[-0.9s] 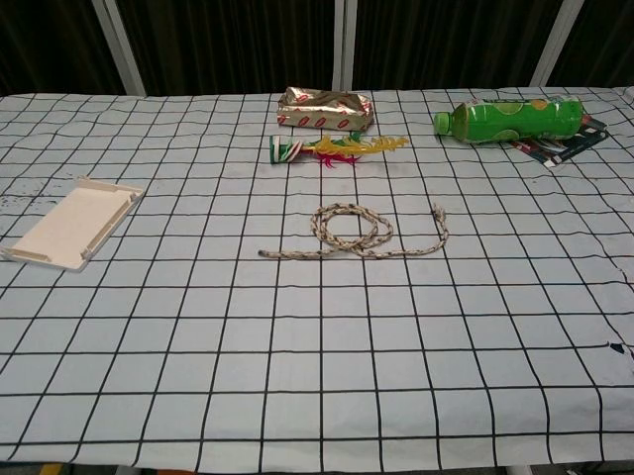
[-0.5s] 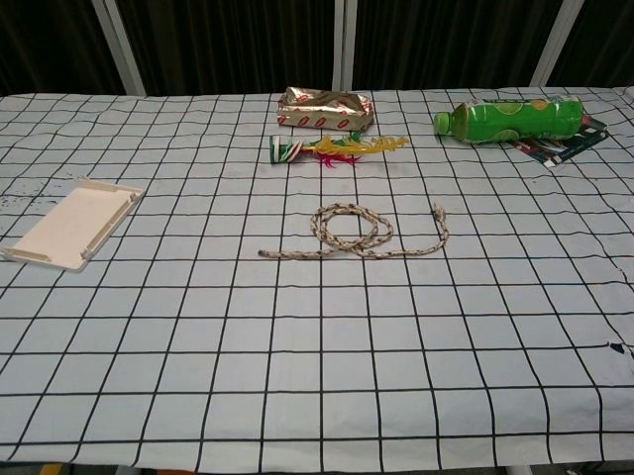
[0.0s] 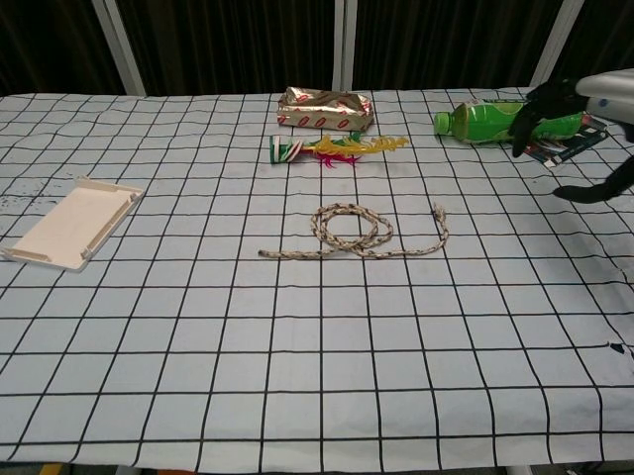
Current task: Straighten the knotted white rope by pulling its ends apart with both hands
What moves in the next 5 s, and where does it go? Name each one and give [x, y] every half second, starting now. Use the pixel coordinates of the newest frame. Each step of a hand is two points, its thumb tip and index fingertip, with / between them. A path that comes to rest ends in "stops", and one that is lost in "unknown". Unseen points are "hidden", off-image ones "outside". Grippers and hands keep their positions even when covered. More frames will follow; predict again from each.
left robot hand: outside outside outside outside outside outside outside [112, 203]/[147, 155] [251, 250]/[272, 214] [286, 264]/[297, 233] [292, 261]/[296, 241]
right robot hand: [556, 192]/[516, 154] [462, 222]/[437, 199] [453, 243]/[432, 224] [450, 240]/[433, 230] [448, 238]/[435, 233] [446, 237]/[439, 234] [445, 224]/[439, 221] [444, 202]/[438, 198] [450, 200]/[443, 196] [445, 206]/[439, 203] [446, 207]/[440, 204]

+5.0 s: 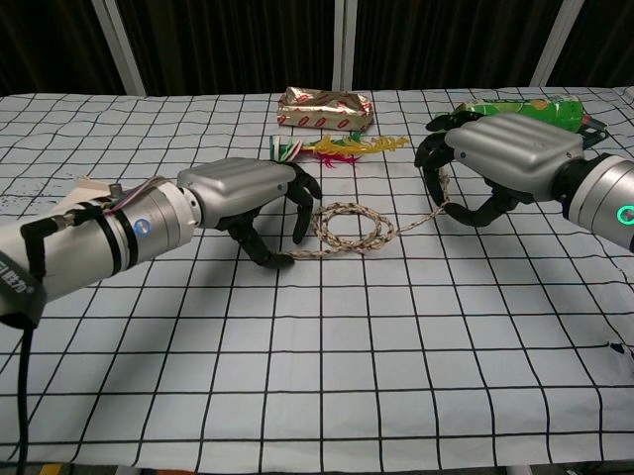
white braided rope: [362, 227] [362, 227] [362, 227] [362, 227] [361, 222] [361, 211] [370, 213] [374, 217] [371, 224] [366, 227] [365, 227]
left robot hand: [292, 261]/[296, 241] [305, 254]/[294, 245] [300, 257]/[292, 248] [296, 257]/[289, 249] [267, 243]/[259, 234] [167, 202]/[159, 193] [123, 203]/[115, 195] [108, 209]/[100, 201] [102, 206]/[96, 200] [89, 200]/[96, 187] [51, 177]/[74, 130]
right robot hand: [446, 207]/[440, 204] [446, 207]/[440, 204] [445, 208]/[439, 205] [445, 208]/[439, 205] [470, 195]/[464, 191] [563, 156]/[555, 151] outside outside outside outside outside

